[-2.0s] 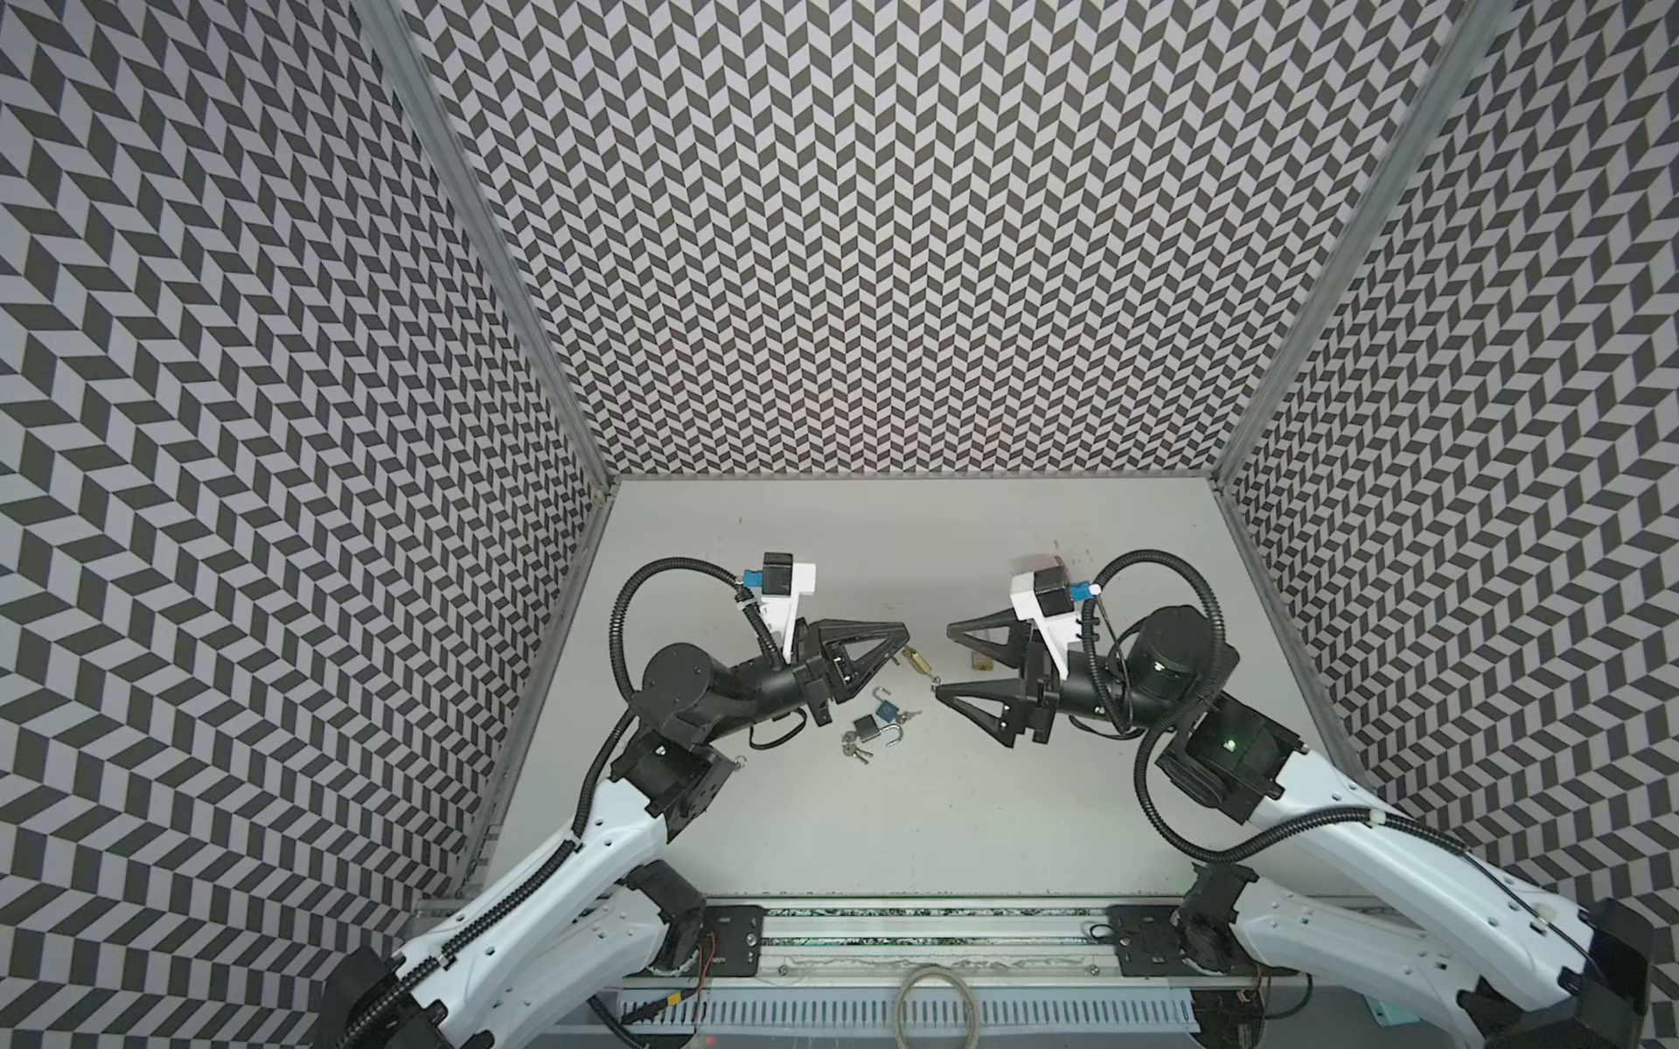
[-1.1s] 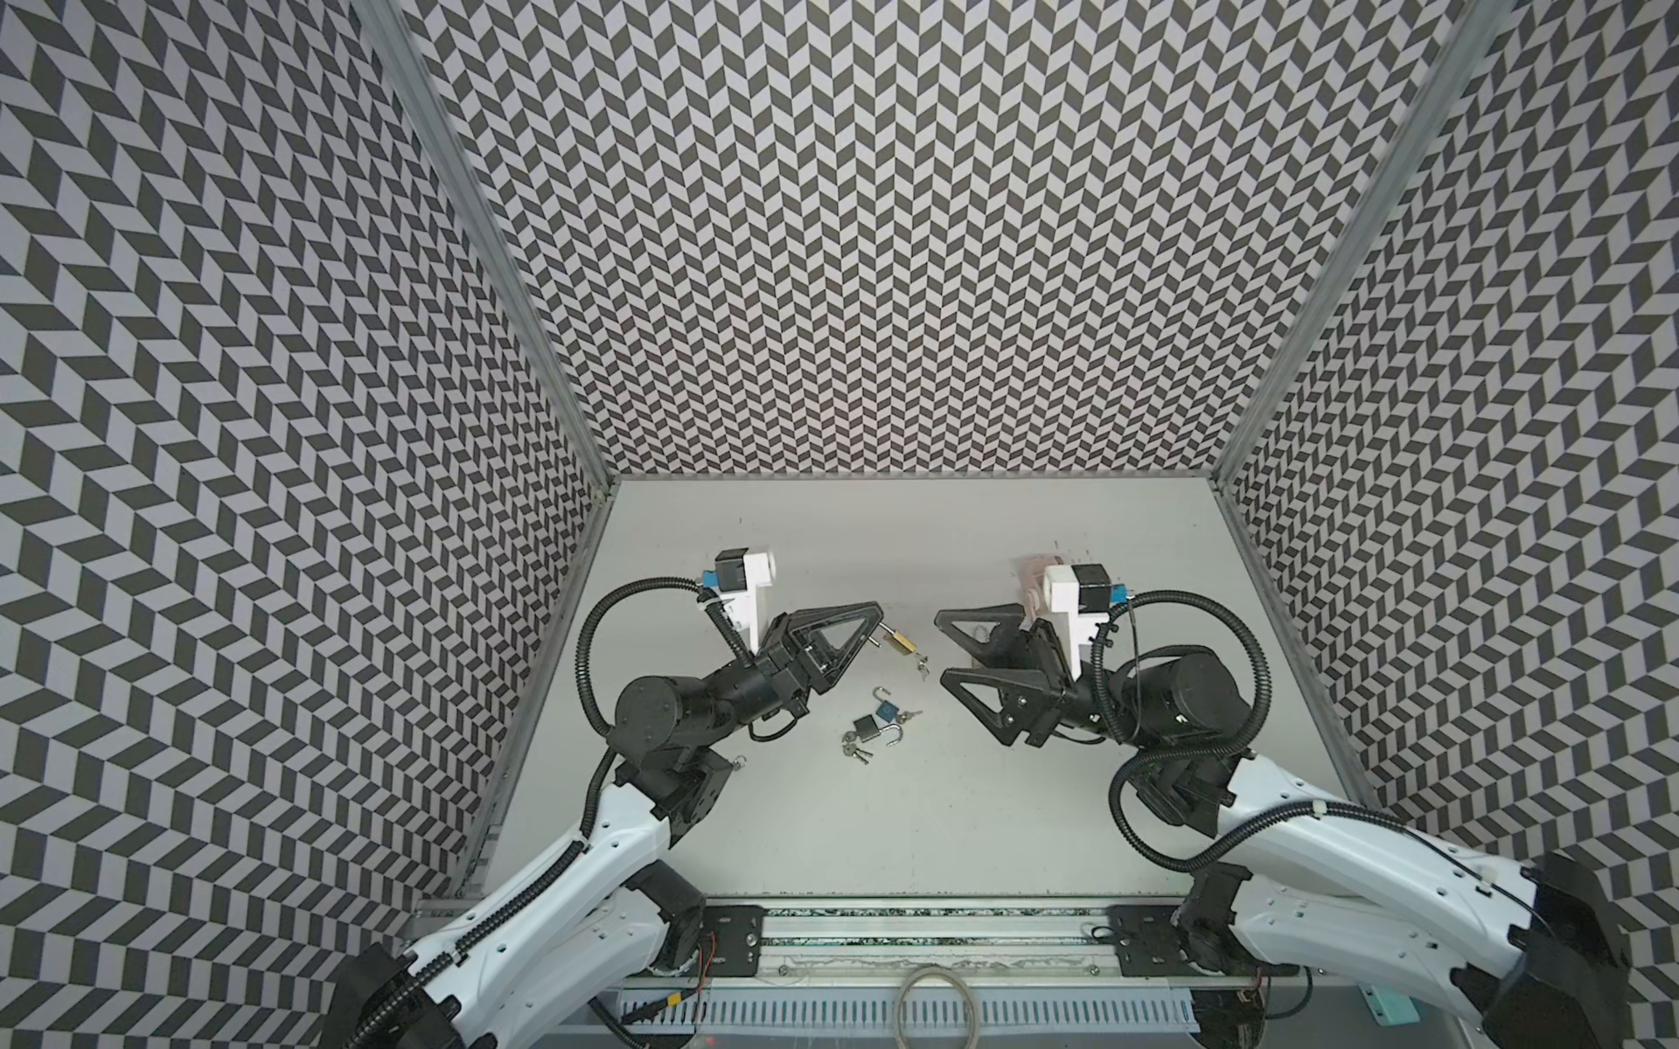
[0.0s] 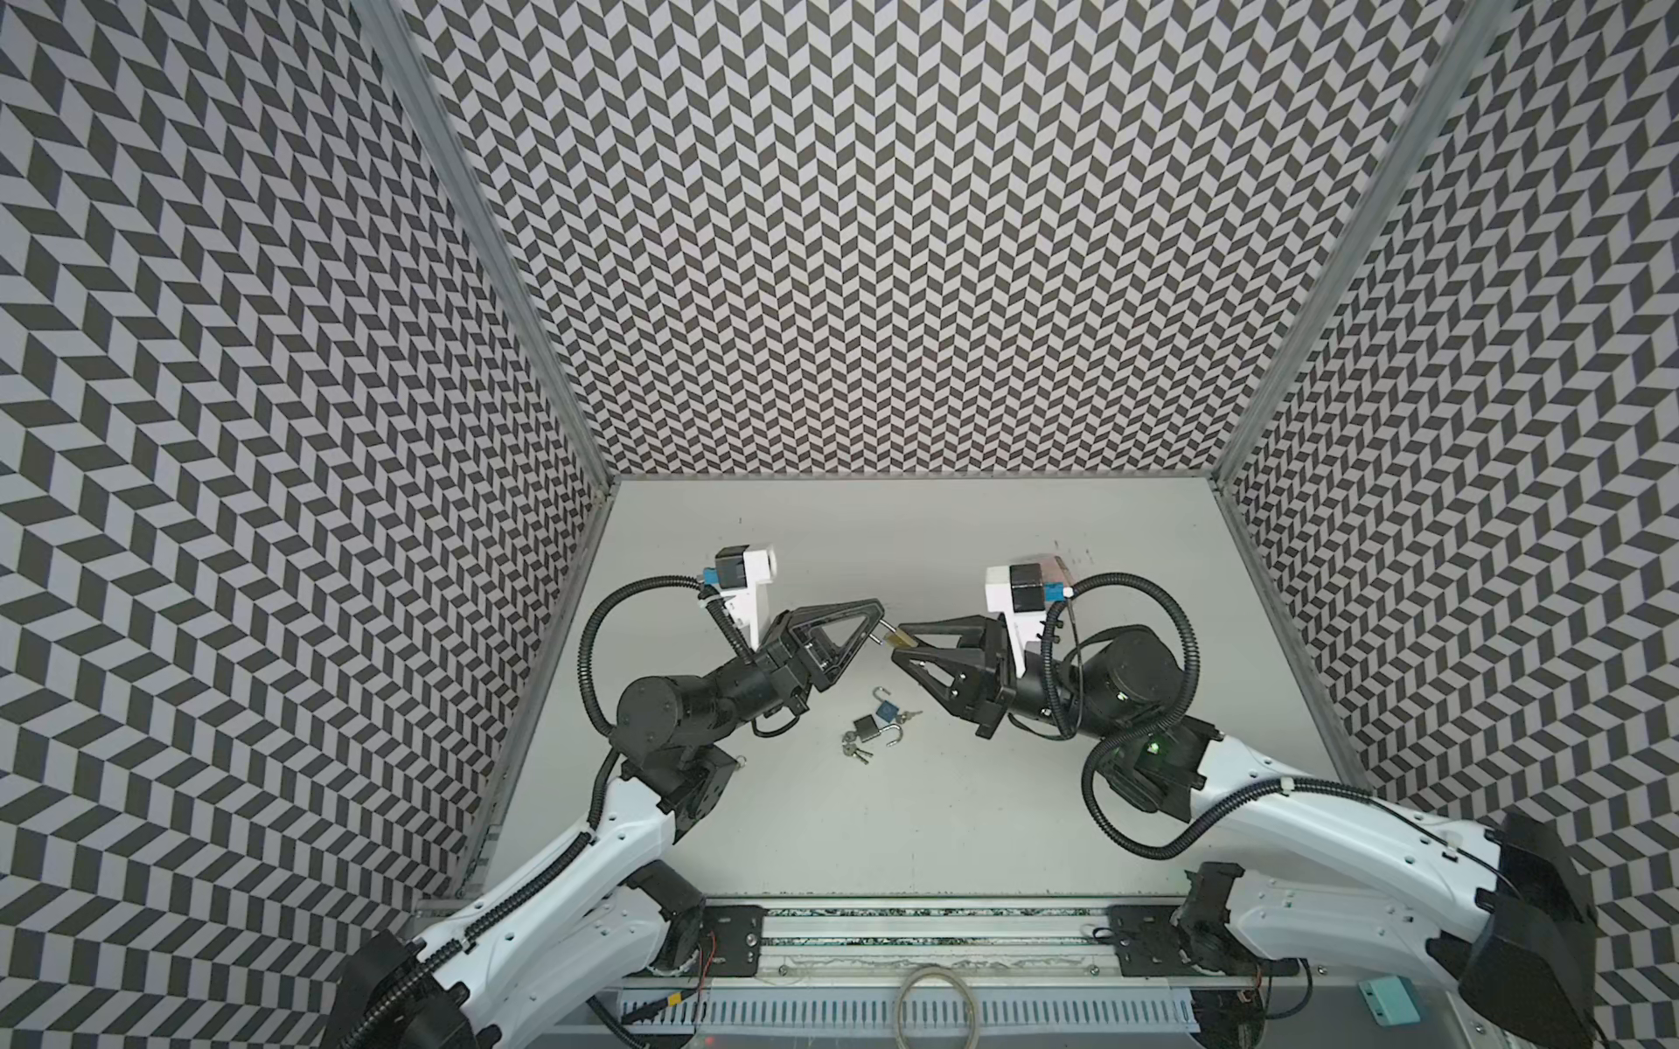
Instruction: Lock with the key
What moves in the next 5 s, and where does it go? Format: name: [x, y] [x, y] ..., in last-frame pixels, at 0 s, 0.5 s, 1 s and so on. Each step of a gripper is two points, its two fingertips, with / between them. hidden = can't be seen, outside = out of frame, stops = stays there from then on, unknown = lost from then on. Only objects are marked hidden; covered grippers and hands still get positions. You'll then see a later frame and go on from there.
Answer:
brass padlock: [897, 637] [901, 630] [909, 621] [934, 606] [931, 640] [931, 642] [935, 637] [940, 629] [930, 642] stops
silver keys on ring: [921, 663] hidden hidden hidden hidden hidden hidden hidden [955, 666] stops
left gripper: [879, 606]/[884, 614] [875, 585]/[886, 608] [872, 567]/[889, 605] [882, 575]/[904, 618] [901, 600]/[913, 643] [910, 619]/[917, 643] [921, 621]/[925, 636] [931, 617]/[934, 627] [921, 629]/[924, 636] [912, 635]/[914, 643] [908, 631]/[910, 638]
right gripper: [897, 627]/[892, 653] [901, 624]/[896, 645] [910, 618]/[905, 634] [939, 601]/[935, 619] [934, 635]/[926, 651] [934, 635]/[926, 653] [938, 630]/[931, 649] [943, 623]/[937, 644] [931, 629]/[931, 658] stops

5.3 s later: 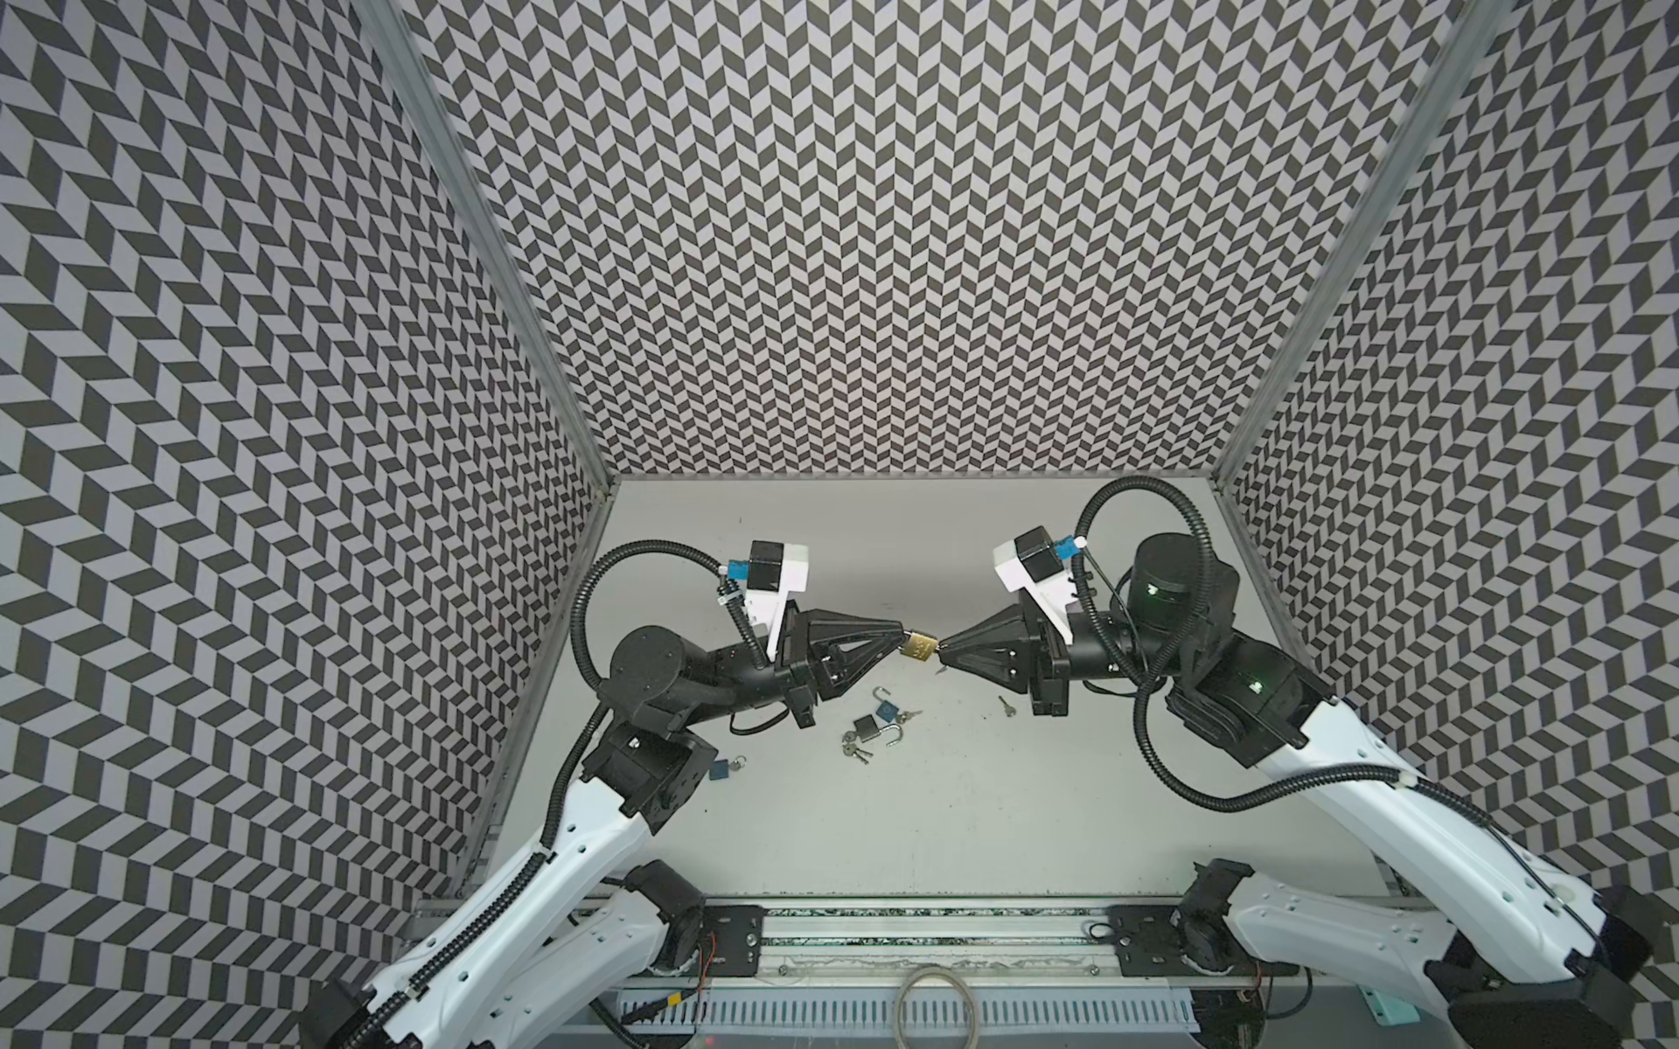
brass padlock: [918, 645] [884, 601] [832, 619] [803, 643] [808, 640] [811, 637] [890, 657] [935, 672] [938, 675] [944, 673] [958, 663]
silver keys on ring: [947, 656] [955, 650] [971, 684] hidden hidden [968, 755] stops
left gripper: [905, 627]/[908, 635] [871, 587]/[874, 595] [824, 608]/[826, 616] [795, 629]/[798, 637] [800, 629]/[803, 637] [803, 627]/[805, 635] [882, 640]/[885, 648] [928, 653]/[931, 661] [932, 654]/[934, 664] [912, 635]/[929, 646] [855, 585]/[916, 590]
right gripper: [939, 645]/[939, 656] [952, 645]/[952, 656] [971, 682]/[971, 690] [960, 719]/[963, 729] [965, 740]/[973, 753] [955, 713]/[981, 750] [971, 645]/[978, 702] [967, 640]/[938, 700] [949, 658]/[932, 702] [949, 665]/[938, 685] [960, 663]/[950, 674]

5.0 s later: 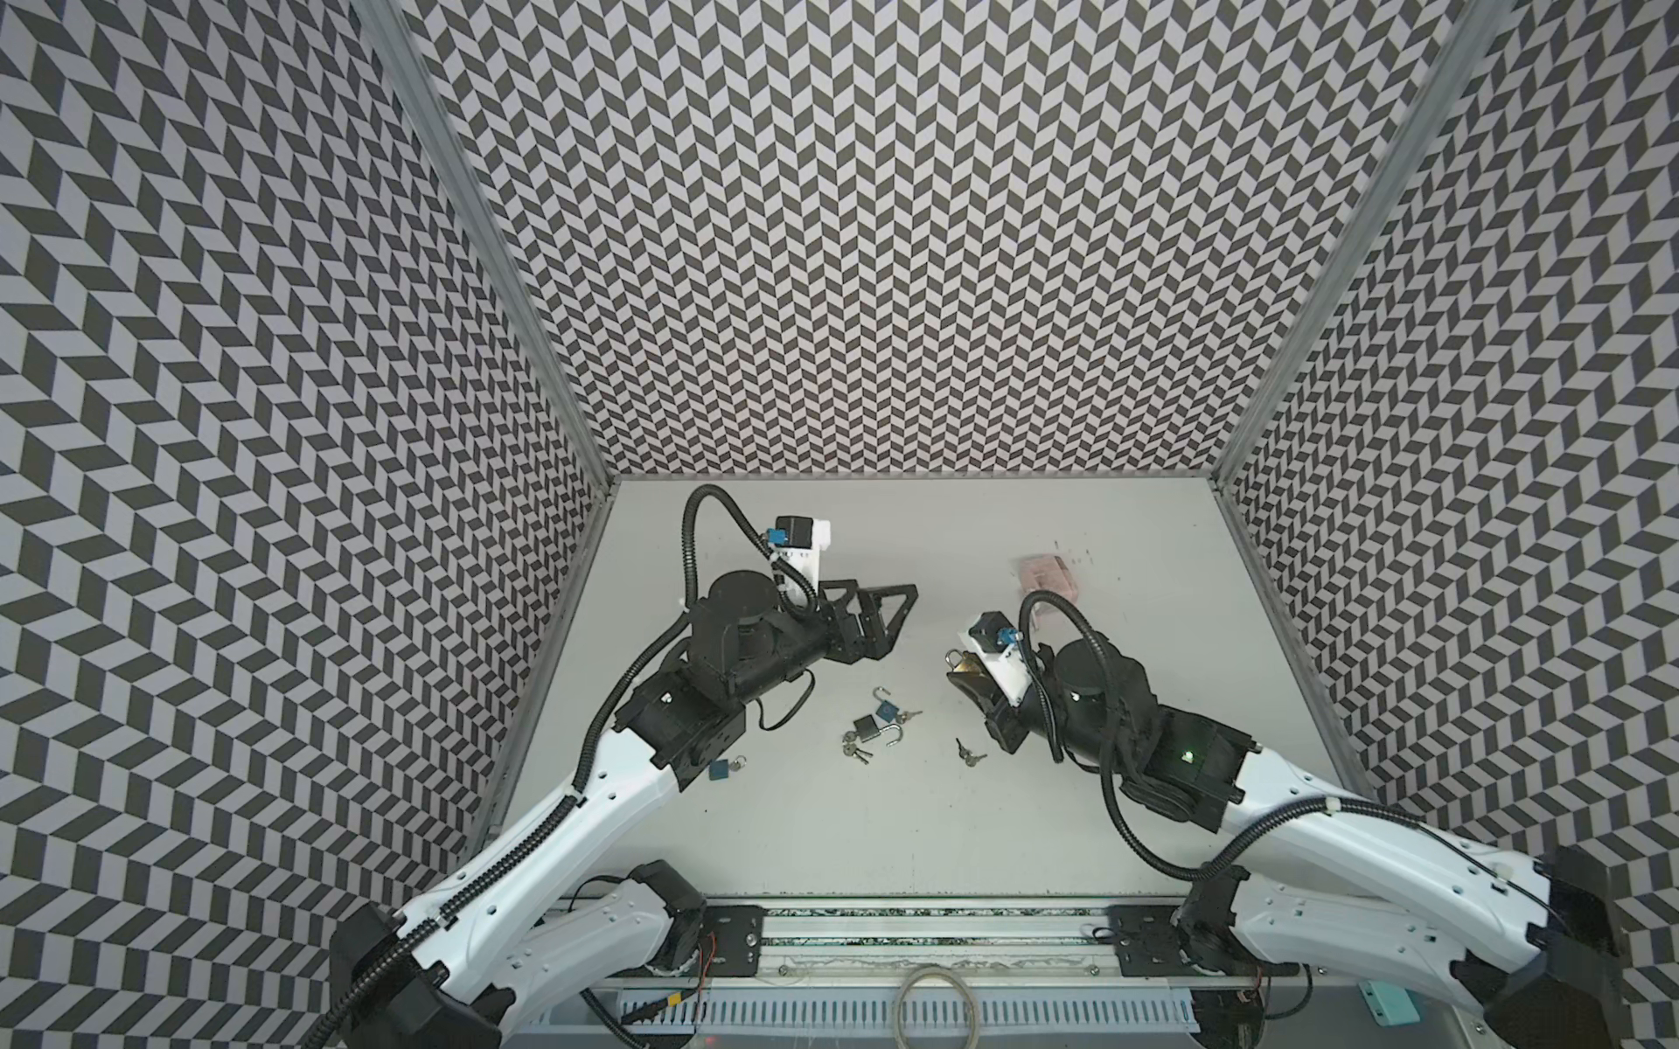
left gripper: [855, 585]/[916, 590] [795, 614]/[824, 608] [802, 614]/[833, 612] [816, 626]/[847, 625] [792, 629]/[828, 629] [748, 632]/[793, 629] [721, 635]/[771, 630] [721, 635]/[771, 632] [726, 635]/[775, 632] [755, 639]/[799, 638] [803, 648]/[836, 648]
right gripper: [960, 663]/[950, 674] [944, 674]/[934, 684] [947, 670]/[932, 681] [949, 667]/[930, 679] [931, 675]/[920, 694] [895, 693]/[899, 723] [874, 702]/[889, 736] [874, 700]/[896, 728] [879, 703]/[896, 722] [892, 701]/[901, 716] [911, 693]/[911, 707]

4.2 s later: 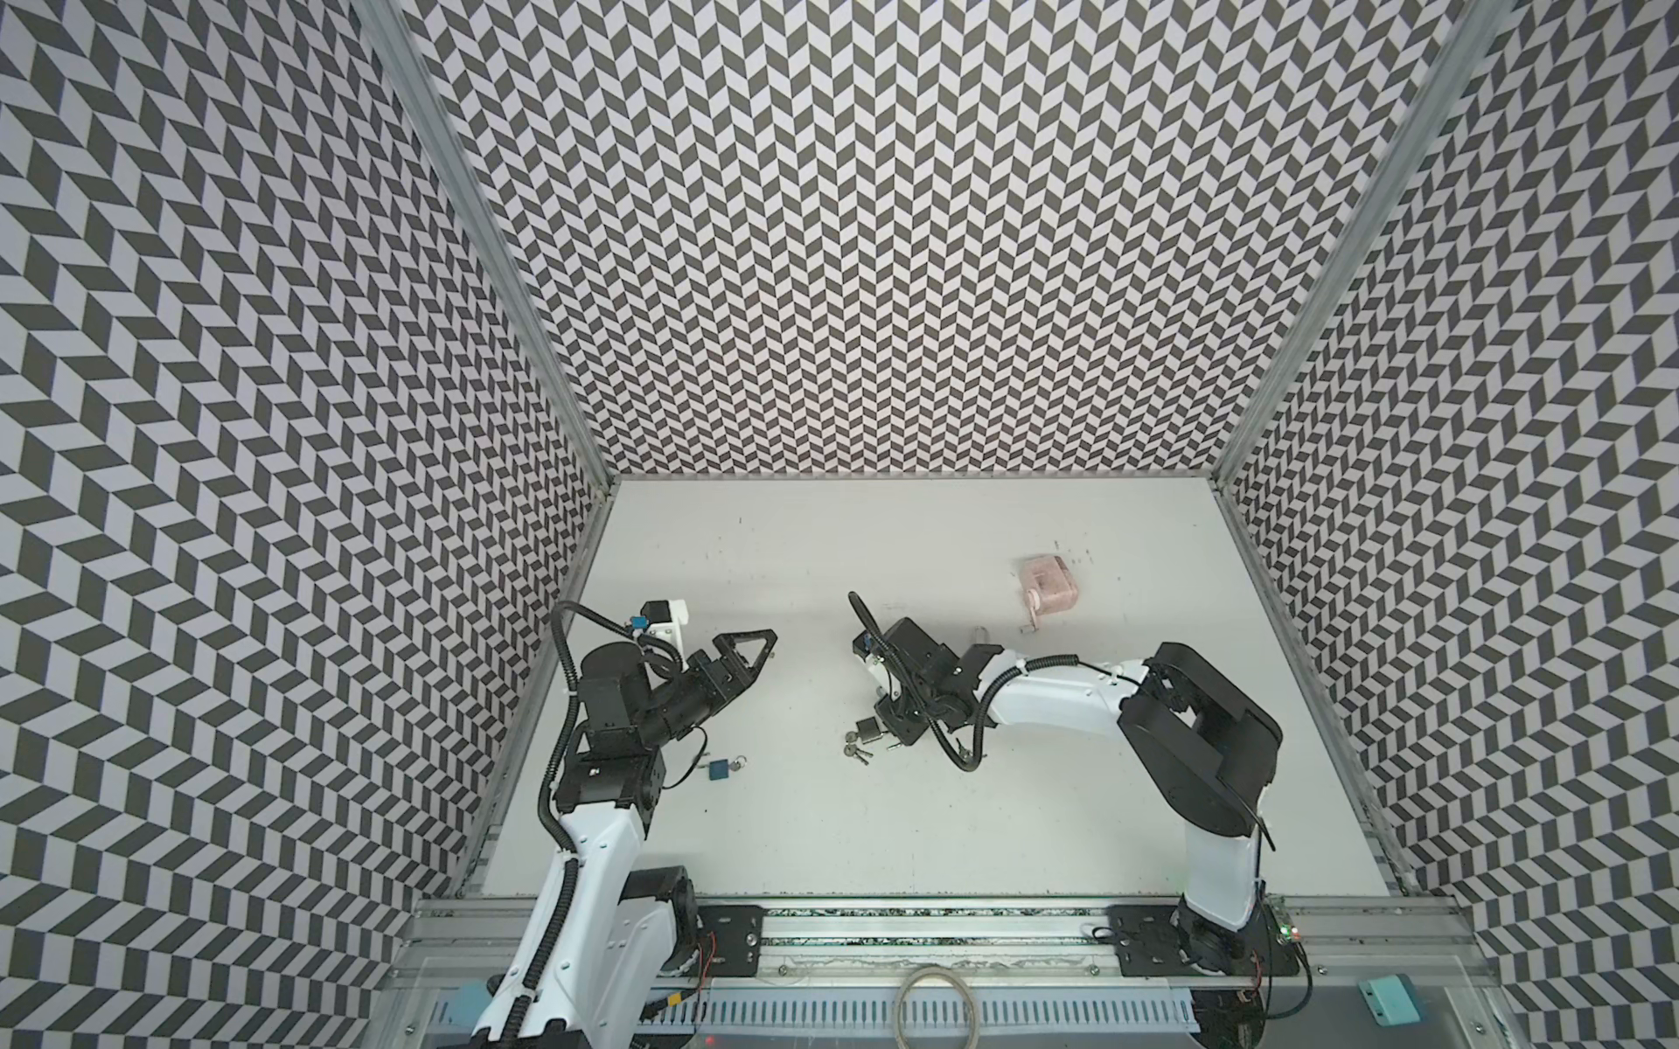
blue padlock with key: hidden hidden hidden [920, 692] [907, 702] [907, 698] [912, 685] [908, 674] [903, 651] stops
left gripper: [727, 635]/[777, 632] [774, 643]/[814, 642] [821, 651]/[851, 652] [864, 652]/[885, 663] [890, 652]/[905, 673] [903, 661]/[910, 676] [904, 660]/[909, 668] [900, 645]/[904, 653] [892, 620]/[897, 628] stops
right gripper: [881, 705]/[895, 721] [900, 697]/[905, 712] [918, 689]/[915, 703] [920, 691]/[916, 707] [908, 699]/[907, 720] [909, 694]/[906, 715] [914, 677]/[911, 699] [918, 651]/[917, 693] [924, 623]/[922, 670] [921, 620]/[917, 655] [914, 625]/[908, 650]

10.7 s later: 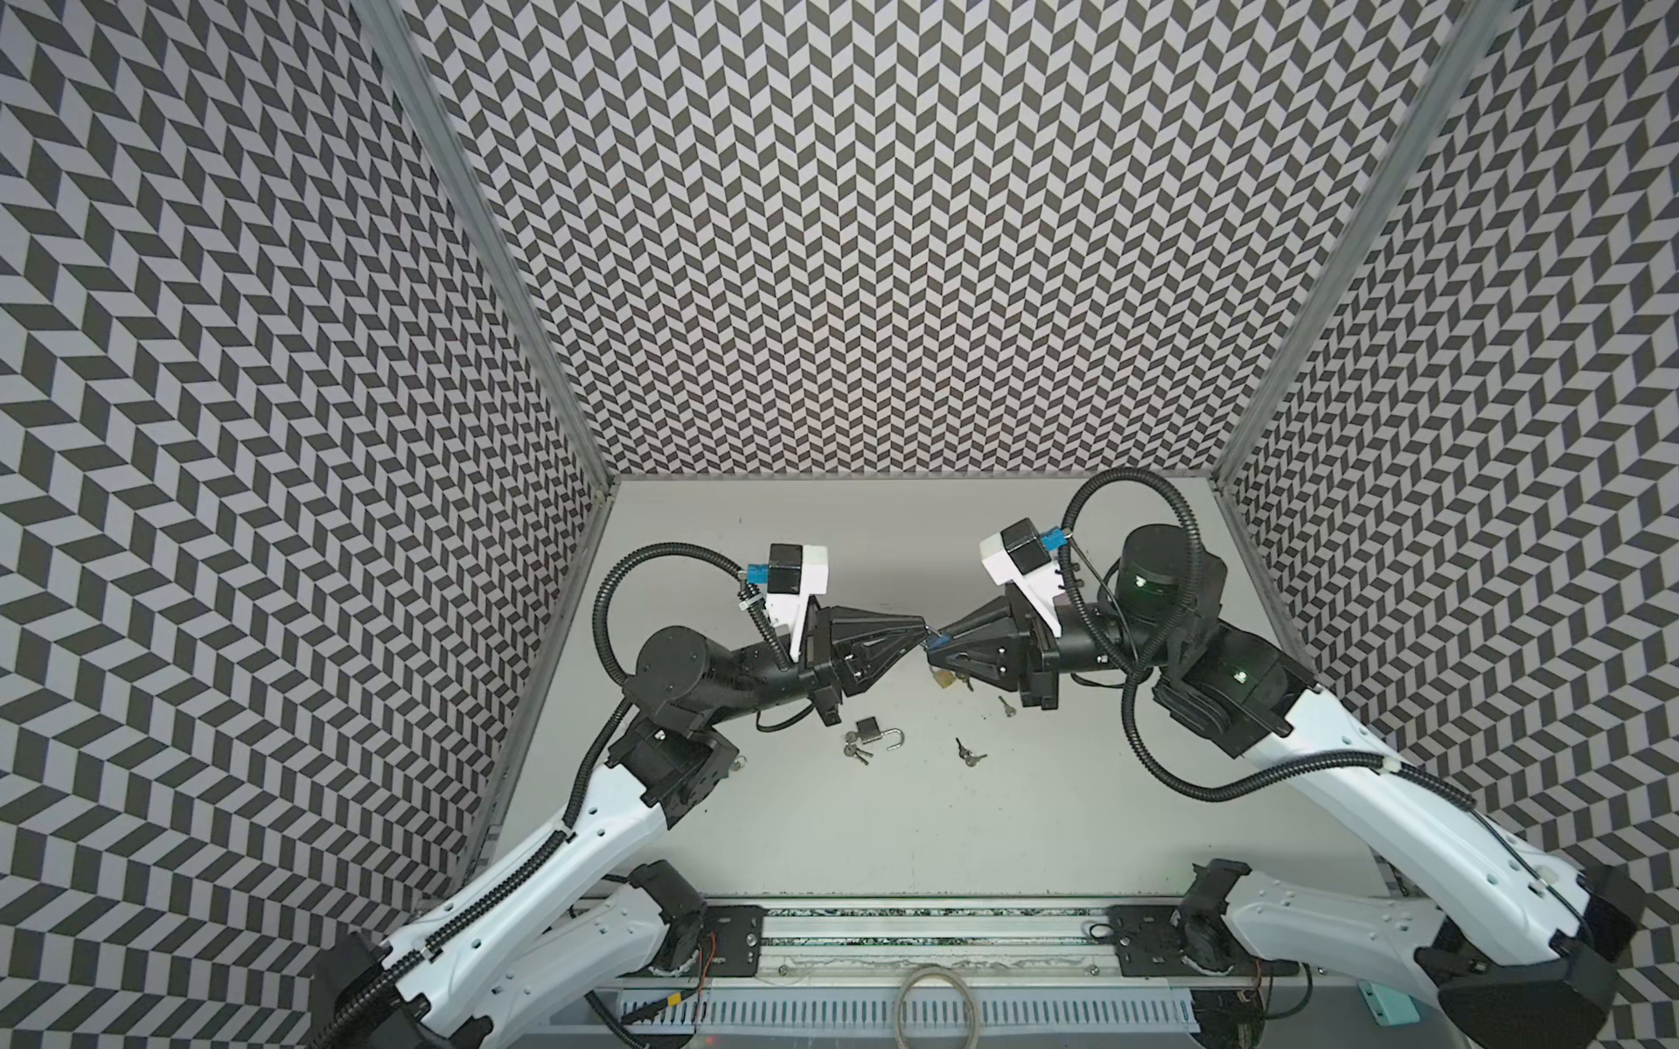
left gripper: [923, 622]/[926, 629] [921, 629]/[923, 637] [902, 606]/[905, 614] [897, 601]/[900, 608] [895, 601]/[900, 608] [895, 601]/[900, 608] [898, 591]/[905, 614] [905, 586]/[917, 616] [915, 599]/[921, 620] [916, 611]/[919, 622] [931, 611]/[934, 619]
right gripper: [937, 635]/[929, 656] [934, 643]/[926, 663] [931, 606]/[937, 669] [928, 606]/[928, 642] [916, 603]/[916, 640] [916, 606]/[913, 630] [922, 607]/[917, 626] [935, 604]/[932, 625] stops

